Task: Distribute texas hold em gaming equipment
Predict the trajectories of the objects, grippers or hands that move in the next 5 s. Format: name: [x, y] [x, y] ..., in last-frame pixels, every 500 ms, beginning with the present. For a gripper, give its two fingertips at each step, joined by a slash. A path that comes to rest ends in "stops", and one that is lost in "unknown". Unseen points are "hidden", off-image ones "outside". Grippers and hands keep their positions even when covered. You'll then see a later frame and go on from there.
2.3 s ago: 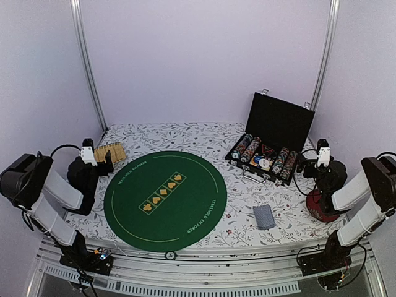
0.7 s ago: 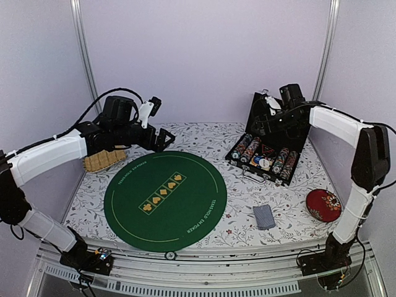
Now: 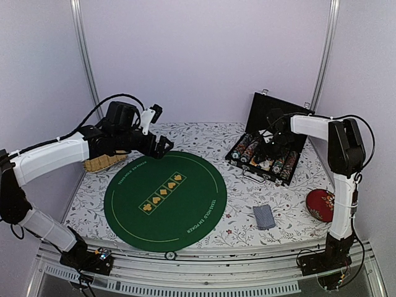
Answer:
white dealer button: [264, 163] [265, 164] [265, 163] [265, 162] hidden hidden hidden hidden [141, 170] [140, 174] [139, 175]
robot's left gripper: [154, 137]/[173, 146] [155, 140]/[174, 149] [156, 140]/[175, 150] [160, 136]/[178, 144] [178, 134]/[185, 138] [192, 140]/[195, 143] [194, 145]/[194, 145] [144, 153]/[145, 153] [140, 171]/[140, 171] [134, 176]/[140, 170] [119, 158]/[134, 149]
robot's right gripper: [257, 161]/[271, 158] [261, 164]/[271, 162] [261, 164]/[269, 162] [249, 148]/[257, 144] [200, 149]/[207, 137] [191, 150]/[197, 137] [191, 151]/[198, 137] [199, 147]/[215, 123] [206, 142]/[224, 119] [219, 137]/[239, 119] [259, 139]/[278, 136]

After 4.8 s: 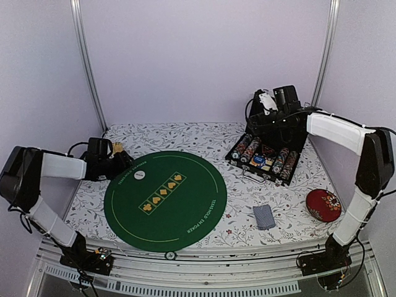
robot's left gripper: [122, 170]/[134, 160] [124, 144]/[141, 138] [125, 149]/[143, 144] stops
robot's right gripper: [248, 125]/[268, 118] [255, 155]/[271, 152] [251, 162]/[264, 157] [253, 159]/[262, 156] [255, 158]/[264, 154] [255, 153]/[264, 149] [254, 160]/[263, 156] [256, 160]/[268, 156] [256, 159]/[268, 156] [259, 158]/[267, 156] [257, 160]/[265, 158]

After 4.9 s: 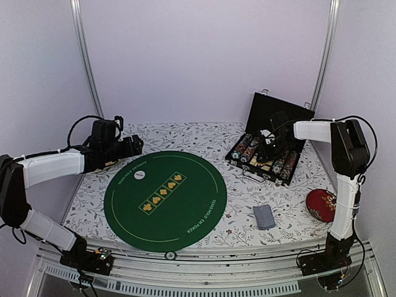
blue small blind button: [262, 159] [263, 158] hidden hidden hidden [215, 181] stops
robot's right gripper: [257, 160]/[265, 158] [259, 161]/[268, 159] [215, 154]/[222, 149] [212, 183]/[219, 177] [208, 189]/[222, 176] [249, 143]/[268, 138] [252, 160]/[267, 157] [255, 162]/[265, 159] [255, 162]/[264, 159] [257, 162]/[268, 159] [259, 162]/[271, 158]

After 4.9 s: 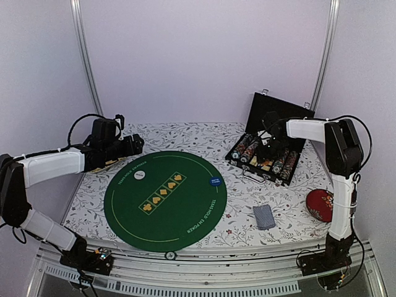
orange big blind button: [264, 161] [265, 161] [265, 160] hidden hidden hidden hidden [179, 226] stops
robot's left gripper: [125, 146]/[144, 142] [126, 146]/[144, 142] [126, 146]/[144, 142] [125, 146]/[143, 142] [126, 149]/[144, 145] [124, 148]/[141, 144] [127, 150]/[145, 148] [134, 153]/[149, 152] [135, 153]/[151, 151] [136, 146]/[153, 145] [138, 150]/[155, 149]
robot's right gripper: [259, 162]/[271, 158] [257, 163]/[269, 160] [260, 162]/[269, 159] [233, 150]/[241, 144] [177, 227]/[179, 216] [174, 239]/[178, 217] [200, 160]/[215, 144] [265, 150]/[284, 149] [248, 137]/[258, 133] [240, 153]/[248, 147] [242, 158]/[249, 151]

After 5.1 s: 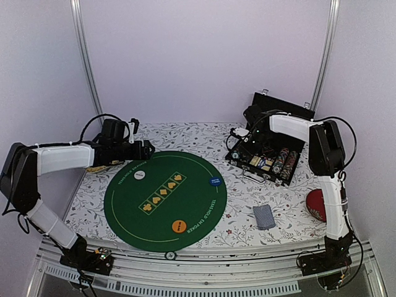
stack of poker chips: [246, 156] [246, 156] [246, 156] [246, 156] [243, 146] [239, 129] [223, 141] [209, 160] [209, 160] [209, 162] [207, 168]
robot's left gripper: [138, 150]/[155, 150] [138, 151]/[155, 151] [138, 153]/[155, 153] [139, 153]/[156, 154] [138, 154]/[155, 154] [143, 136]/[159, 140] [195, 150]/[206, 176] [205, 149]/[215, 165] [205, 153]/[214, 165] [207, 158]/[211, 165] [204, 163]/[210, 171]
robot's right gripper: [241, 159]/[248, 152] [241, 160]/[249, 152] [240, 160]/[248, 152] [239, 162]/[246, 154] [240, 160]/[246, 153] [235, 128]/[243, 126] [208, 153]/[213, 157] [202, 156]/[207, 161] [201, 156]/[206, 161] [201, 156]/[207, 161] [200, 161]/[206, 166]

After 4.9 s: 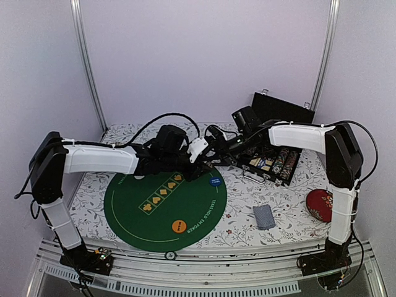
stack of poker chips: [209, 164] [201, 187] hidden hidden hidden hidden hidden hidden [148, 230] stops
robot's left gripper: [205, 162]/[210, 169] [199, 187]/[204, 193] [196, 188]/[201, 194] [175, 184]/[182, 189] [156, 226]/[163, 231] [147, 231]/[155, 236] [144, 229]/[158, 236] [146, 220]/[163, 230] [171, 202]/[191, 213] [178, 208]/[190, 215] [176, 209]/[186, 215]
robot's right gripper: [200, 160]/[206, 165] [207, 177]/[215, 182] [216, 173]/[225, 176] [208, 181]/[219, 178] [183, 203]/[192, 194] [175, 214]/[185, 205] [177, 213]/[185, 205] [177, 212]/[186, 202] [205, 183]/[218, 177] [205, 194]/[214, 190] [203, 196]/[208, 193]

